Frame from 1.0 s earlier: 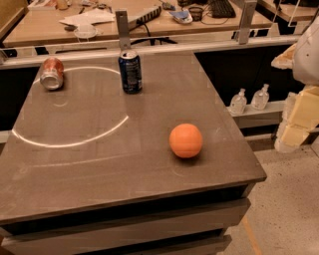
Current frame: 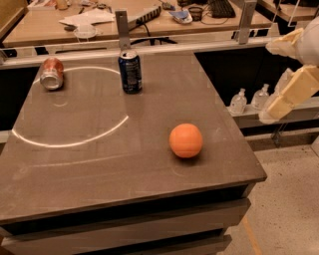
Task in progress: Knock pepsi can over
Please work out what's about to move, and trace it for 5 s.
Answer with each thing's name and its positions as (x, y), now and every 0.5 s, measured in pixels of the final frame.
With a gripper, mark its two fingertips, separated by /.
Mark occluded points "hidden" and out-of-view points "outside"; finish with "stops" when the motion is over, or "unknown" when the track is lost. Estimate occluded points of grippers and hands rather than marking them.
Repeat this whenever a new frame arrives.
blue pepsi can: (131, 72) (131, 72) (131, 72) (131, 72) (131, 72) (131, 72) (131, 72) (131, 72) (131, 72) (131, 69) (131, 64)
robot gripper: (264, 120)/(268, 47) (240, 109)/(249, 44) (216, 98)/(231, 40) (205, 95)/(225, 40) (184, 87)/(212, 39) (163, 83)/(191, 40) (142, 80)/(170, 41) (131, 79)/(153, 46) (121, 78)/(136, 50) (120, 74)/(127, 55) (122, 72)/(126, 50)

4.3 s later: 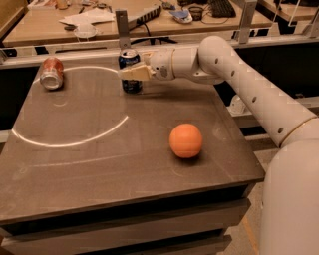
blue pepsi can: (131, 71) (131, 66) (131, 61) (131, 57) (123, 64) (114, 78) (113, 91) (117, 100) (118, 103) stops
robot gripper: (119, 74)/(127, 56) (122, 73)/(127, 52) (124, 72)/(126, 47) (125, 71)/(124, 44) (120, 79)/(114, 51) (117, 94)/(102, 65) (121, 105)/(98, 81) (124, 115)/(102, 91) (130, 118)/(102, 90) (137, 117)/(100, 82) (134, 118)/(101, 67)

